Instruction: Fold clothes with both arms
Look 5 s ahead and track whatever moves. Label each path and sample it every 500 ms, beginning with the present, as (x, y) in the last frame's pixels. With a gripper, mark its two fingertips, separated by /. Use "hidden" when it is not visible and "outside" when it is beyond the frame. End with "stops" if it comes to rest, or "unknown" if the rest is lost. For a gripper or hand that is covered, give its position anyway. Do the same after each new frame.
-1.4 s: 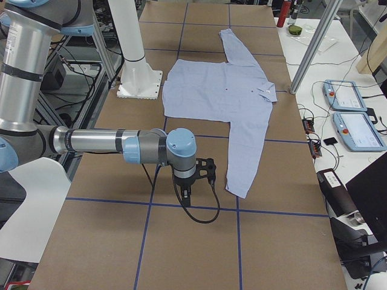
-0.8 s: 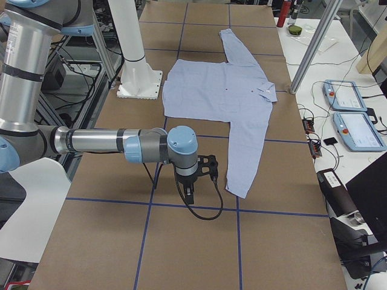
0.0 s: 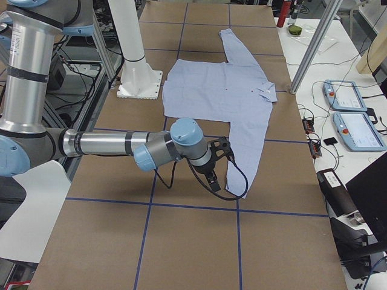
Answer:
robot's right gripper: (210, 169)/(218, 188) (214, 163)/(218, 183) (224, 171)/(226, 191) (233, 173)/(233, 191) (230, 180)/(230, 195) (232, 182)/(232, 194) (233, 181)/(233, 193) (232, 182)/(232, 192) (232, 183)/(232, 184) (237, 169)/(237, 169) (252, 130)/(252, 130)

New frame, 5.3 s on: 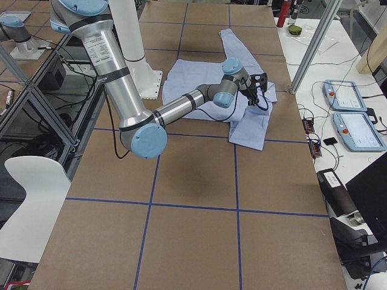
robot's left gripper: outside outside outside outside outside outside outside (230, 2)/(226, 7) (225, 20)/(224, 23) (223, 29)/(222, 31) (222, 30)/(222, 32)
robot's right gripper: (257, 103)/(257, 103) (254, 72)/(254, 72) (246, 64)/(246, 64) (239, 63)/(239, 63) (236, 60)/(236, 62) (242, 51)/(240, 60) (254, 61)/(254, 72) (254, 88)/(259, 101) (248, 109)/(255, 125) stops

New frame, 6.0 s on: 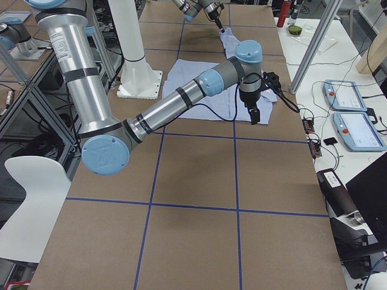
robot's left gripper: (224, 33)/(224, 33) (224, 29)/(224, 29) (231, 31)/(231, 31) (238, 50)/(238, 50) (238, 63)/(237, 63) (233, 72)/(233, 72) (225, 80)/(225, 80) (221, 83)/(219, 84) (224, 75)/(219, 79) (222, 55)/(215, 58) (210, 39)/(205, 41)
robot's right gripper: (247, 108)/(254, 124) (247, 108)/(254, 123) (247, 107)/(254, 123) (247, 107)/(253, 123) (247, 107)/(254, 123) (247, 108)/(254, 124) (247, 108)/(254, 124) (247, 107)/(253, 123) (243, 96)/(247, 112) (223, 83)/(223, 96) (194, 82)/(190, 94)

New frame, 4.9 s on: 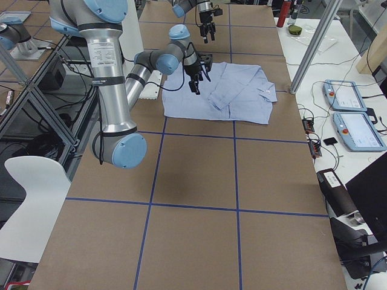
robot's left gripper: (213, 42)/(207, 44) (200, 44)/(197, 48) (186, 52)/(184, 57) (183, 55)/(180, 60) (182, 57)/(181, 61) (182, 58)/(181, 62) (182, 59)/(181, 62) (181, 60)/(181, 62) (181, 60)/(181, 62) (180, 61)/(179, 63) (178, 62)/(178, 63)
robot's right gripper: (202, 82)/(199, 94) (185, 84)/(180, 96) (181, 89)/(177, 101) (182, 94)/(178, 107) stops

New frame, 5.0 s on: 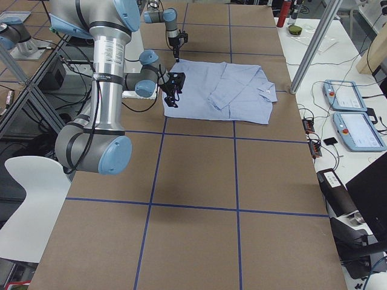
robot's left gripper: (178, 62)/(178, 63) (178, 61)/(178, 61) (177, 61)/(177, 61) (177, 61)/(177, 61) (177, 61)/(177, 61) (177, 61)/(177, 61) (177, 61)/(177, 61) (177, 61)/(177, 61) (177, 61)/(177, 61) (177, 61)/(177, 61) (174, 52)/(174, 52)
robot's right gripper: (181, 94)/(177, 107) (178, 94)/(174, 107) (173, 100)/(168, 112) (173, 104)/(169, 114) (172, 107)/(169, 115) (170, 108)/(167, 116) (169, 109)/(166, 116) (169, 110)/(166, 116) (169, 111)/(166, 117) (168, 111)/(168, 111) (170, 95)/(170, 95)

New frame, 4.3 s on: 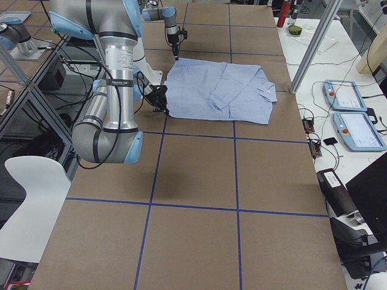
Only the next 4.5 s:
light blue long-sleeved shirt: (219, 92) (218, 89) (219, 87) (219, 87) (220, 86) (221, 86) (223, 86) stops
robot's left gripper: (177, 61)/(177, 61) (176, 58)/(176, 58) (169, 35)/(169, 36) (180, 26)/(180, 26) (208, 34)/(208, 34) (226, 39)/(226, 39) (235, 45)/(235, 45) (241, 54)/(241, 54) stops
robot's right gripper: (169, 112)/(167, 114) (170, 104)/(170, 105) (168, 79)/(168, 79) (173, 69)/(173, 69) (199, 75)/(199, 75) (227, 88)/(227, 88) (241, 88)/(241, 88) (245, 100)/(245, 100) (246, 103)/(246, 103) (247, 105)/(247, 105)

